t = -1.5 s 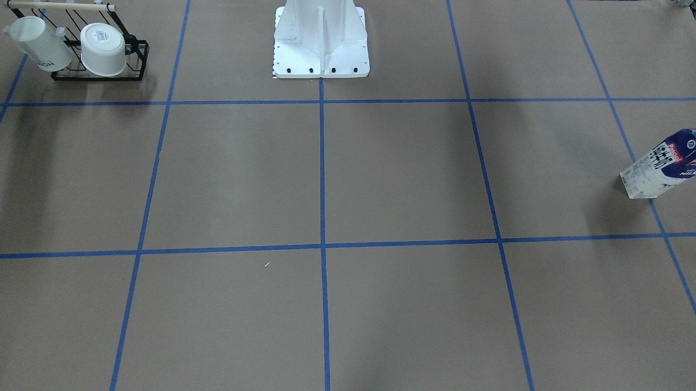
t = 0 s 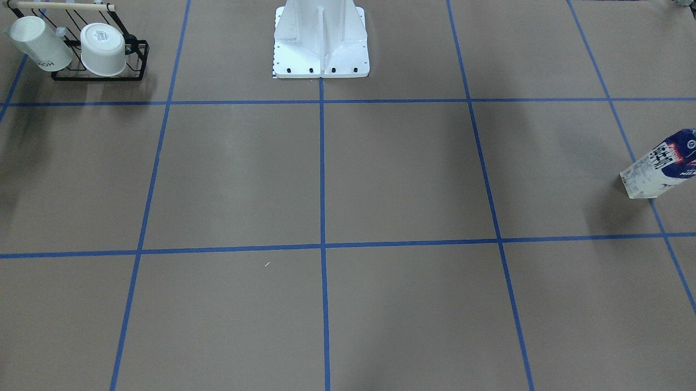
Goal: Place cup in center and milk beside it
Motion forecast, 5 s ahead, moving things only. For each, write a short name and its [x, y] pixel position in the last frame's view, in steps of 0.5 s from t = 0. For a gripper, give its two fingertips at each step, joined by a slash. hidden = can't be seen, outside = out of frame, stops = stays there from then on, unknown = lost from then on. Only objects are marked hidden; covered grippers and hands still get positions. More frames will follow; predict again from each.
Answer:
white mug: hidden hidden hidden hidden [160, 216] [267, 188] [318, 171] [322, 165] stops
robot's right gripper: outside outside outside [14, 207]/[12, 208] [206, 209]/[204, 210] [309, 177]/[307, 177] [340, 163]/[338, 163] [344, 161]/[333, 161] [349, 173]/[306, 173] [203, 237]/[147, 245] outside

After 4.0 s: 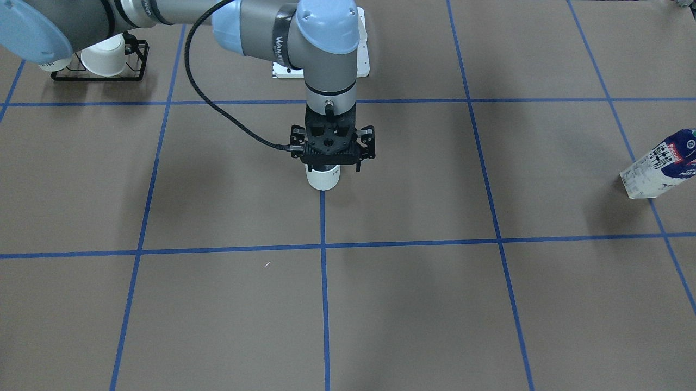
blue and white milk carton: [662, 165] [662, 165] [662, 165] [662, 165] [662, 165] [662, 165] [662, 165] [663, 165] [663, 165] [663, 167] [638, 167]
robot's left gripper: outside outside outside outside outside outside/[693, 134] outside/[685, 140] outside/[675, 145] outside/[676, 151] outside/[677, 152] [689, 151]/[670, 147]
robot's right gripper: [353, 170]/[312, 169] [223, 231]/[169, 238] outside outside outside stops

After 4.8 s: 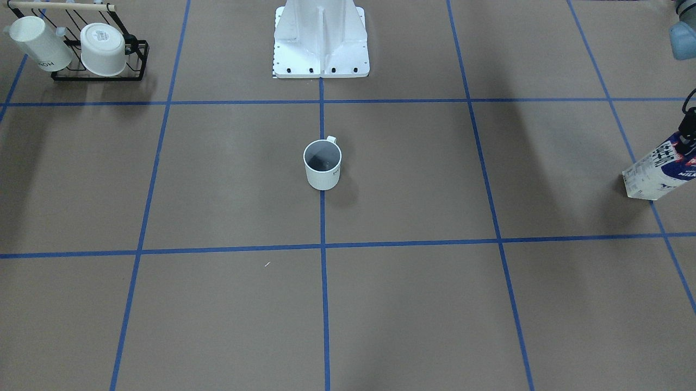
blue and white milk carton: [663, 167] [607, 168] [551, 168] [494, 166] [434, 158] [374, 149] [360, 148] stops
robot's left gripper: [695, 154]/[675, 151] [678, 146]/[660, 143] [595, 149]/[578, 148] [495, 150]/[475, 150] [395, 142]/[374, 142] [376, 136]/[356, 136] [371, 137]/[351, 137] [378, 136]/[339, 134] [402, 133]/[358, 130] [530, 164]/[481, 154] outside/[664, 168]

